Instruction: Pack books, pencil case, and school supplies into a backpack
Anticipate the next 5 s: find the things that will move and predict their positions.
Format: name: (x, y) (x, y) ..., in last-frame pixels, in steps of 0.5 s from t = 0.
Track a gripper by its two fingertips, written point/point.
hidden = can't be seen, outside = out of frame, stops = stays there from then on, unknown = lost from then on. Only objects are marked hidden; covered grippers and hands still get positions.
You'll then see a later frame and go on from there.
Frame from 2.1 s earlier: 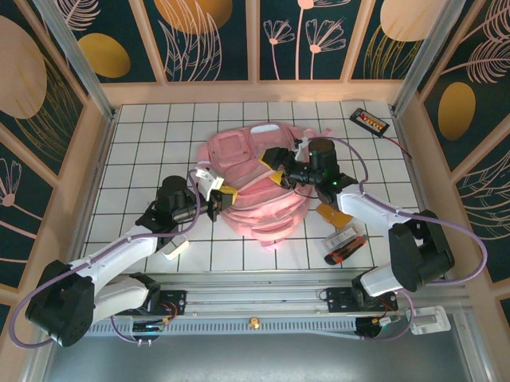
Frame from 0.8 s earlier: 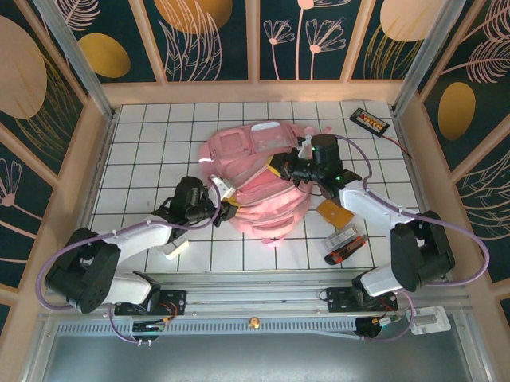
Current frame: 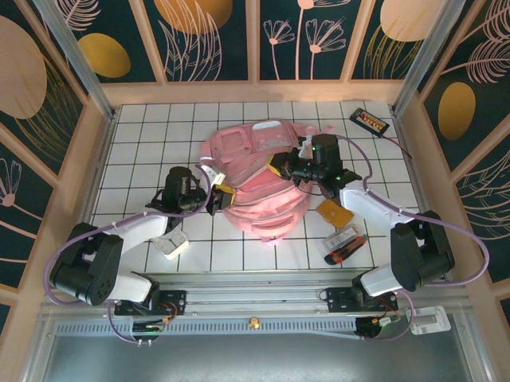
robot's left gripper: (231, 188)/(235, 192) (234, 190)/(240, 195) (229, 193)/(236, 199) (234, 191)/(239, 197) (236, 194)/(236, 194) (231, 193)/(239, 201) (239, 196)/(243, 200) (238, 195)/(238, 195) (220, 179)/(220, 180) (220, 174)/(220, 174) (214, 173)/(215, 173)

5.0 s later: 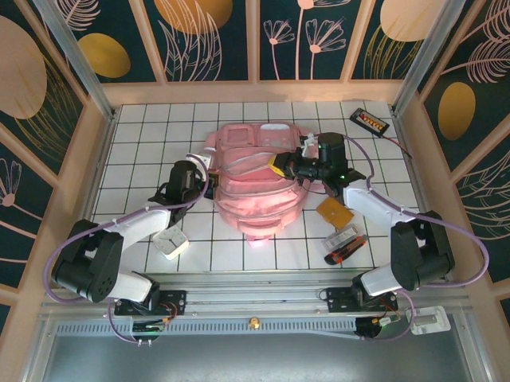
orange wallet: (335, 213) (335, 213) (335, 213) (335, 213) (335, 213) (335, 213) (335, 213) (335, 213) (335, 213) (329, 211) (324, 207)
robot's left gripper: (214, 173)/(215, 173) (212, 169)/(212, 169) (190, 166)/(206, 169) (231, 152)/(249, 173) (237, 157)/(246, 166) (242, 159)/(243, 160) (243, 162)/(244, 162) (243, 166)/(244, 167) stops
robot's right gripper: (271, 163)/(271, 163) (270, 164)/(270, 164) (269, 165)/(269, 165) (263, 164)/(263, 164) (257, 164)/(257, 165) (272, 161)/(286, 170) (340, 193)/(359, 212) (345, 198)/(363, 219) (340, 197)/(357, 217) (336, 195)/(347, 208) (335, 202)/(343, 211)

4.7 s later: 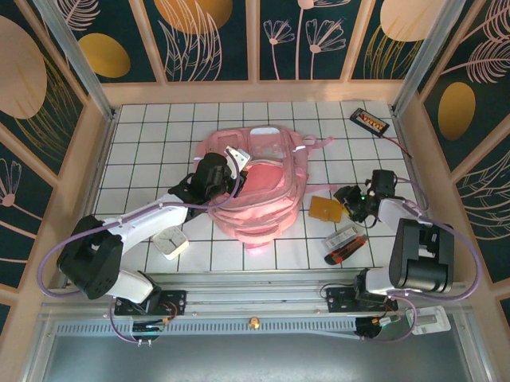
orange wallet: (326, 209) (322, 205) (324, 202) (328, 189) (301, 185) (263, 185) (250, 178) stops
robot's right gripper: (337, 198)/(344, 208) (336, 205)/(342, 211) (336, 203)/(337, 204) (349, 184)/(349, 184) (320, 178)/(320, 178) (277, 172)/(277, 172) (259, 168)/(261, 170) (266, 160)/(278, 167) (337, 176)/(358, 195) (335, 214)/(356, 234) (331, 218)/(351, 237)

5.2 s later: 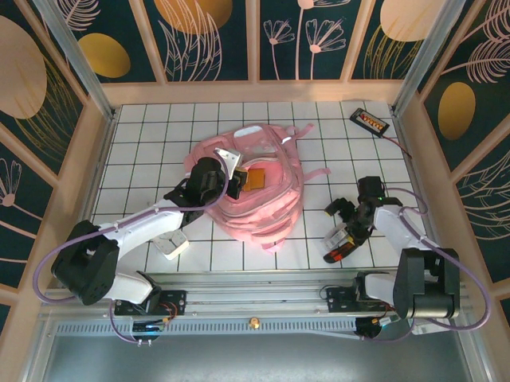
pink backpack: (248, 183) (248, 183) (248, 183) (248, 183) (247, 182) (246, 182) (246, 181) (247, 181) (263, 180) (267, 179) (268, 179)
orange wallet: (250, 180) (250, 180) (250, 180) (250, 180) (250, 180) (249, 180) (249, 181) (253, 180) (276, 179) stops
clear plastic case with label: (339, 236) (332, 233) (332, 234) (326, 204) (288, 177) (269, 171) (254, 165) (256, 165) hidden hidden hidden
robot's left gripper: (245, 169)/(246, 170) (245, 169)/(246, 170) (244, 170)/(245, 170) (244, 170)/(245, 170) (245, 167)/(246, 168) (243, 165)/(244, 165) (243, 165)/(244, 165) (252, 166)/(253, 166) (267, 163)/(281, 168) (226, 173)/(236, 168) (238, 177)/(245, 171)
robot's right gripper: (329, 216)/(349, 236) (323, 220)/(345, 233) (329, 226)/(343, 232) (322, 194)/(334, 201) (286, 165)/(295, 173) (255, 160)/(264, 171) (255, 163)/(266, 176) (285, 166)/(298, 176) (301, 183)/(316, 194) (296, 188)/(311, 198) (299, 192)/(312, 201)

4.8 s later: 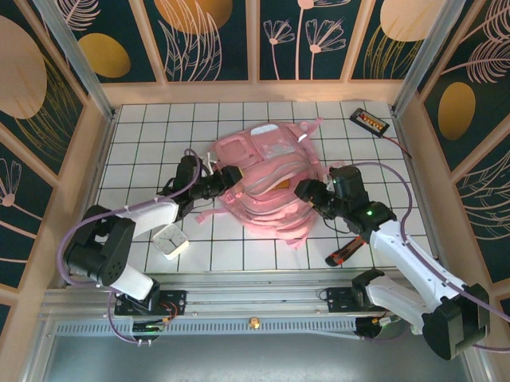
robot's left gripper: (236, 178)/(243, 172) (234, 177)/(241, 171) (239, 174)/(245, 168) (243, 174)/(246, 171) (245, 174)/(245, 173) (250, 172)/(250, 172) (251, 172)/(251, 172) (250, 172)/(250, 172) stops
robot's right gripper: (298, 190)/(311, 199) (298, 193)/(312, 201) (299, 201)/(313, 209) (312, 197)/(316, 201) (308, 168)/(314, 171) (293, 181)/(308, 185) (263, 196)/(278, 200) (257, 194)/(269, 197) (258, 195)/(264, 196) (261, 196)/(261, 196) (280, 198)/(280, 198)

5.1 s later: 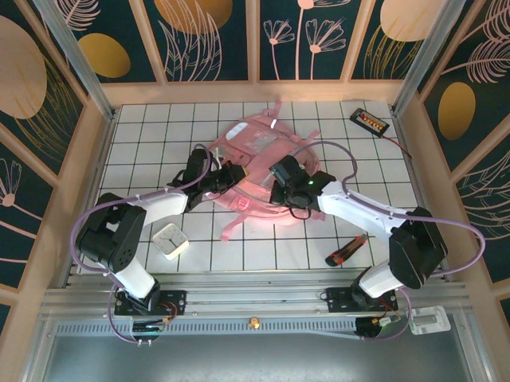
pink backpack: (265, 169) (266, 170) (265, 174) (266, 174) (262, 177) (259, 180) stops
robot's left gripper: (246, 171)/(246, 171) (238, 174)/(244, 168) (255, 190)/(260, 183) (256, 194)/(262, 184) (253, 198)/(259, 188) (254, 197)/(254, 197) (254, 194)/(254, 194) (251, 195)/(251, 195) stops
robot's right gripper: (282, 196)/(283, 196) (279, 199)/(279, 199) (275, 201)/(275, 201) (276, 203)/(276, 203) (261, 205)/(261, 205) (258, 211)/(258, 211) (274, 203)/(274, 203) (275, 203)/(279, 203) (268, 209)/(282, 206) (264, 212)/(274, 209) (265, 211)/(272, 209)

